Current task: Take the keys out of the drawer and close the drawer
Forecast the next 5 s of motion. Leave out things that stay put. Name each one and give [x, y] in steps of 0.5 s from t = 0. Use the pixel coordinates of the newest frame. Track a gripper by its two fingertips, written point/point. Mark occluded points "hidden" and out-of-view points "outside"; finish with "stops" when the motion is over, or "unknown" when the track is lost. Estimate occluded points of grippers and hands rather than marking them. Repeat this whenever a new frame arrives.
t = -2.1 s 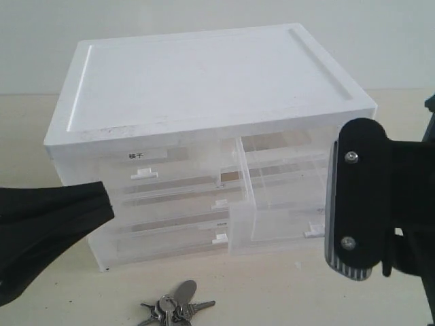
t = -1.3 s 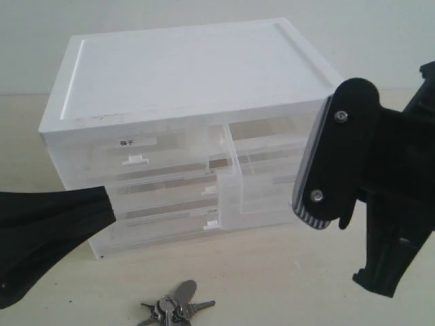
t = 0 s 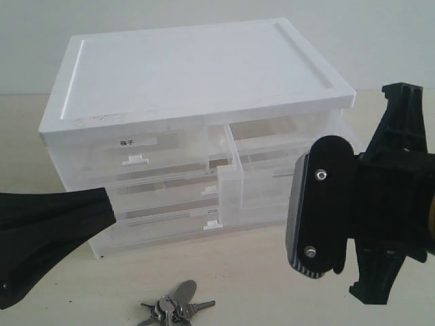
small clear plastic drawer: [285, 168] [283, 159] [283, 158] [281, 155] [275, 145] [268, 136] [260, 126] [260, 126] [260, 126] [260, 126] [263, 126]
robot's left gripper: [112, 198]/[114, 204] [112, 198]/[114, 204] [113, 201]/[115, 206] [113, 201]/[114, 206] [113, 201]/[114, 206] [113, 201]/[114, 206] [113, 203]/[115, 208] [10, 107]/[14, 108] outside [22, 41]/[24, 40] [67, 86]/[69, 85]
robot's right gripper: [324, 176]/[324, 176] [317, 155]/[317, 154] [321, 130]/[322, 129] [316, 194]/[316, 194] [331, 162]/[331, 161] [313, 144]/[314, 144] [273, 142]/[273, 141] outside [385, 51]/[386, 51] [386, 59]/[386, 59] [352, 83]/[353, 83]

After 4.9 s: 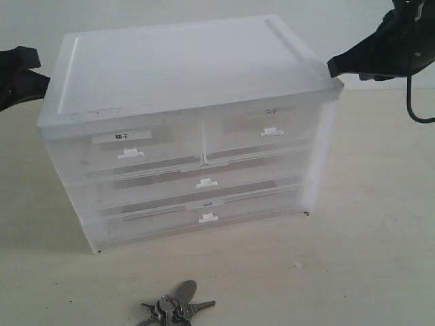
white translucent drawer cabinet: [189, 129] [208, 126] [180, 127] [172, 128] stops
small clear plastic drawer: [260, 126] [277, 125] [245, 135] [237, 139] stops
bunch of keys with blue fob: [175, 310] [175, 310] [175, 310] [175, 310] [175, 310] [175, 310] [173, 297] [169, 275] [168, 268] stops
robot's left gripper: [60, 85]/[62, 84] [85, 85]/[87, 84] [64, 70]/[66, 69] [51, 56]/[53, 55] [49, 2]/[51, 2] [201, 271]/[202, 276] outside [179, 282]/[180, 285] [193, 268]/[195, 271] [159, 117]/[162, 120] outside
robot's right gripper: [361, 76]/[361, 76] [346, 95]/[346, 95] [310, 119]/[310, 119] [316, 114]/[316, 114] [366, 40]/[367, 39] [378, 10]/[378, 10] [378, 11]/[378, 11] [377, 11]/[377, 11] [377, 11]/[377, 11] outside outside

